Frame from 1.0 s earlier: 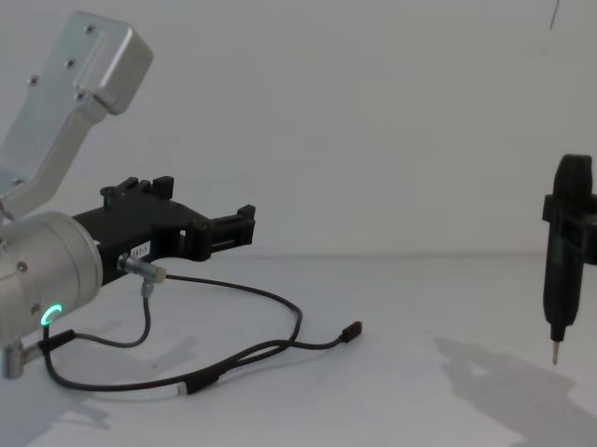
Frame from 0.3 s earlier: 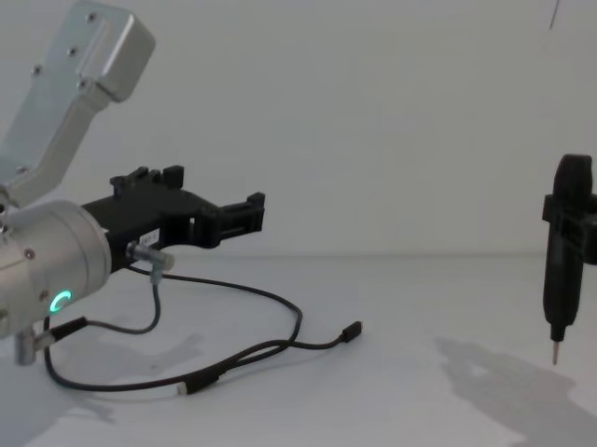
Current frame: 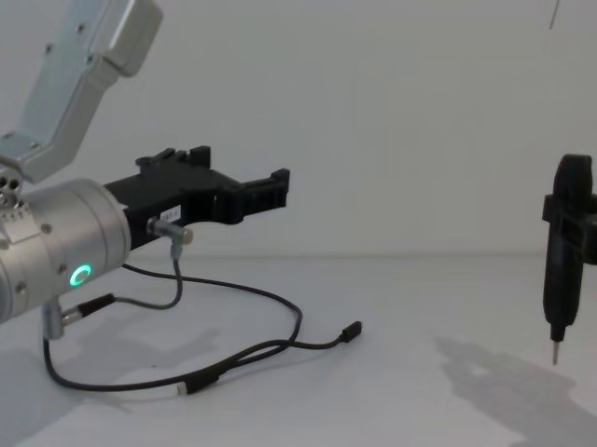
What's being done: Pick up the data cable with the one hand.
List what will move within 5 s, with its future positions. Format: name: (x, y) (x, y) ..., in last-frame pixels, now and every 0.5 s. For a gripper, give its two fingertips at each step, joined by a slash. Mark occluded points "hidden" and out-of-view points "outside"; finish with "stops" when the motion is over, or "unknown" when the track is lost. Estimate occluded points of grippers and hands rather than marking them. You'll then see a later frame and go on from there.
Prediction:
left gripper: (284, 187)/(203, 160) (332, 148)/(257, 129) (359, 125)/(290, 115) (351, 135)/(283, 126) (334, 192)/(271, 172) (315, 240)/(259, 212) (299, 284)/(248, 248) (294, 315)/(244, 276) (290, 346)/(245, 302) (293, 372)/(251, 324) (293, 386)/(256, 338)

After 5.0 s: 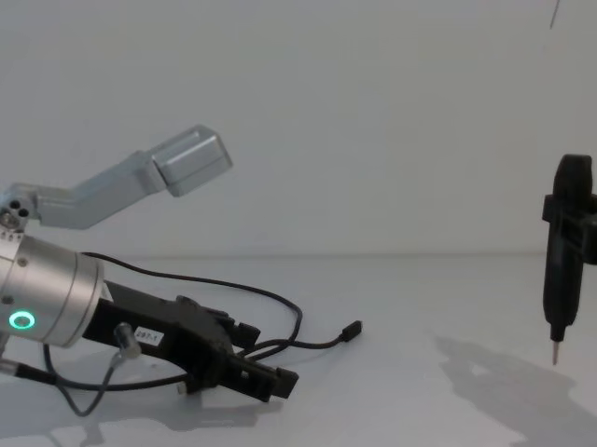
black data cable: (194, 330) (194, 330) (201, 331) (214, 320) (226, 309) (239, 306) (244, 306) stops
black test screwdriver: (565, 253) (565, 253) (565, 253) (565, 253) (565, 253) (549, 217) (504, 133) (492, 111) (489, 105) (487, 101) (484, 100)
left gripper: (293, 386)/(256, 338) (296, 371)/(274, 345) (292, 351)/(285, 345) (303, 307)/(296, 300) (313, 262)/(306, 256) (326, 250)/(318, 245) (330, 250)/(323, 244) stops
right gripper: (548, 210)/(574, 206) (548, 210)/(574, 206) (548, 210)/(574, 206) (548, 210)/(574, 206) (548, 210)/(574, 206) (534, 172)/(561, 171) (494, 85)/(516, 90) (484, 63)/(504, 69) (481, 56)/(502, 62) (478, 52)/(499, 58) (475, 50)/(496, 56)

